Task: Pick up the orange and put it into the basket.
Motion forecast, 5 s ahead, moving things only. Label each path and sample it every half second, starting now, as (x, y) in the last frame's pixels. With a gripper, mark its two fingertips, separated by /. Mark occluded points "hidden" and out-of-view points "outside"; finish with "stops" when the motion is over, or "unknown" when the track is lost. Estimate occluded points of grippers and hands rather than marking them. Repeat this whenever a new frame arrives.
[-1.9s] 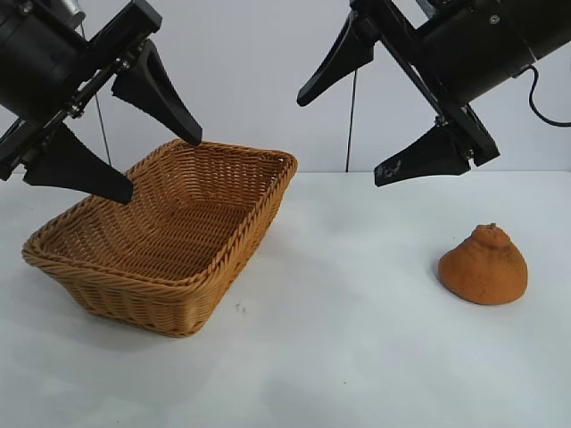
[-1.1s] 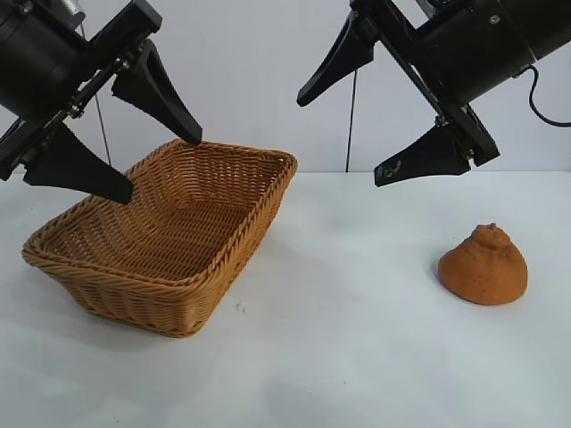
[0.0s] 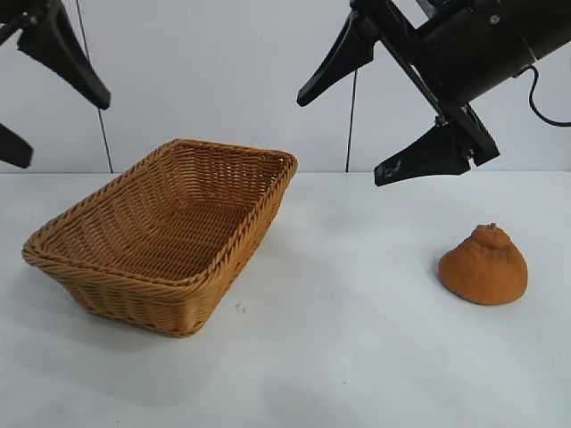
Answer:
brown wicker basket: (161, 237) (161, 237) (161, 237) (161, 237) (170, 234) (215, 205) (242, 196) (241, 226) (249, 248) (256, 256) (256, 256)
left gripper: (106, 105)/(29, 161) (93, 130)/(5, 197) (116, 221)/(38, 284) (140, 262)/(77, 324) (122, 285)/(105, 318) (130, 236)/(122, 257) (135, 219)/(120, 231) (130, 229)/(111, 229) (140, 243)/(114, 240) (158, 226)/(112, 233) (118, 154)/(53, 160)

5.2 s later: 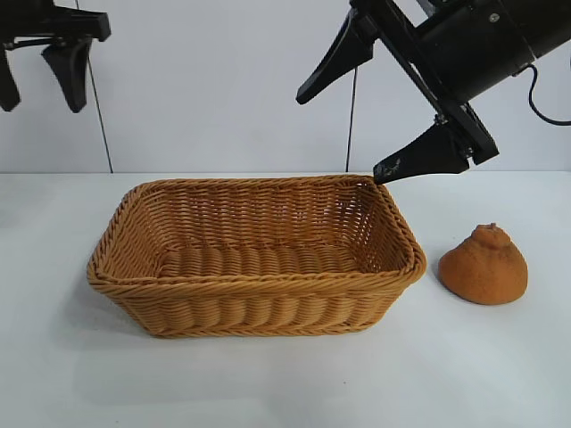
soft orange with knobbed top: (483, 267) (483, 267) (483, 267) (483, 267) (483, 267) (483, 267) (483, 267) (484, 267) (490, 232) (429, 127) (335, 141)
right gripper: (299, 100)/(376, 177) (299, 100)/(376, 177) (299, 100)/(375, 178) (297, 100)/(374, 179) (298, 74)/(376, 154) (377, 114)/(463, 169) (455, 154)/(551, 185) (444, 259)/(529, 283) (480, 232)/(510, 221) (418, 130)/(452, 118) (323, 145)/(358, 134)

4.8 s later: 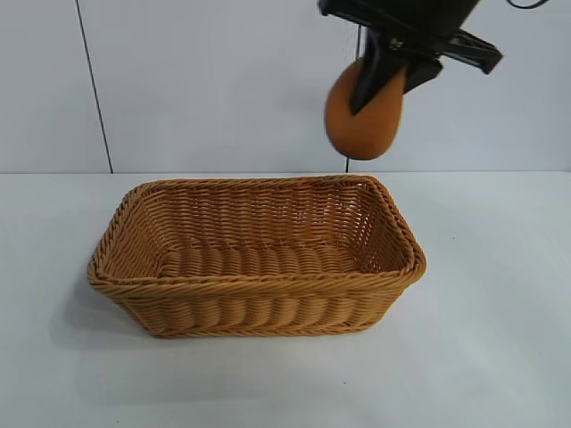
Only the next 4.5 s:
soft orange with knobbed top: (364, 109) (303, 176) (253, 236) (257, 246) stops
right gripper: (353, 112)/(389, 100) (291, 181)/(324, 172) (230, 238)/(277, 235) (235, 181)/(315, 178) (338, 130)/(417, 125) (442, 117)/(522, 121) (522, 167)/(565, 175) outside outside outside

